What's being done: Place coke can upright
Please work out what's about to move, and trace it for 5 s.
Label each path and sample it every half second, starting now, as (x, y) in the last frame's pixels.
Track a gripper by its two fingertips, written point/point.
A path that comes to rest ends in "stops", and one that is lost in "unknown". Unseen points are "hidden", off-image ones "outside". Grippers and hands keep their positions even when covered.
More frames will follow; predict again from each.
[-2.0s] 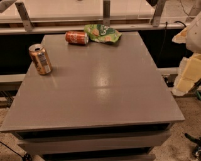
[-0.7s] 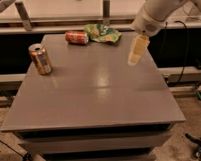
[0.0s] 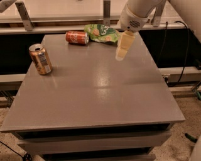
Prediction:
robot gripper: (119, 59)/(119, 25) (111, 57)/(109, 22) (95, 50)/(93, 21) (82, 44)/(79, 21) (73, 42)/(70, 21) (69, 45)/(66, 25) (68, 47)/(66, 26) (71, 45)/(69, 26) (74, 43)/(73, 26) (72, 44)/(72, 27) (72, 45)/(72, 28)

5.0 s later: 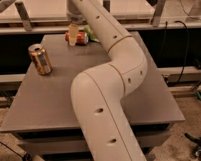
red coke can: (77, 38) (77, 38) (77, 38) (78, 39) (79, 40) (80, 36) (83, 26) (85, 17) (88, 17) (89, 17) (92, 19)
robot gripper: (72, 45)/(72, 28) (69, 47)/(69, 31) (68, 49)/(68, 33) (69, 48)/(69, 36) (69, 47)/(70, 37) (70, 43)/(71, 33) (73, 33)/(73, 23) (75, 24)/(76, 14) (79, 24)/(79, 14) (78, 24)/(79, 14) (79, 23)/(81, 13)

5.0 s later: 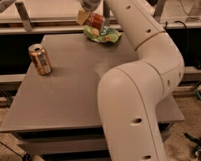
red coke can: (92, 19) (94, 19) (97, 17) (96, 14) (95, 12) (94, 13) (92, 19) (90, 26) (91, 30) (93, 34) (94, 35)
robot gripper: (79, 23)/(81, 13) (81, 19)/(83, 10) (84, 13)/(86, 5) (84, 8)/(86, 1) (83, 4)/(86, 0) (82, 4)/(85, 0) (80, 8)/(83, 0) (79, 18)/(82, 10) (81, 24)/(85, 14) (84, 29)/(88, 18) (85, 30)/(89, 19)

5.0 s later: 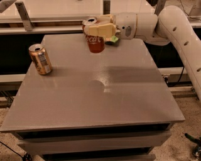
red coke can: (94, 35) (95, 41) (98, 47) (99, 50) (100, 52) (100, 53) (101, 55) (102, 57) (104, 58) (107, 58) (107, 58)
robot gripper: (85, 30)/(89, 19) (88, 37)/(91, 25) (91, 44)/(95, 32) (93, 48)/(96, 36) (94, 50)/(97, 38) (94, 51)/(98, 39) (95, 53)/(98, 40) (96, 54)/(100, 42) (97, 54)/(101, 43) (101, 60)/(108, 42) (106, 61)/(115, 39)

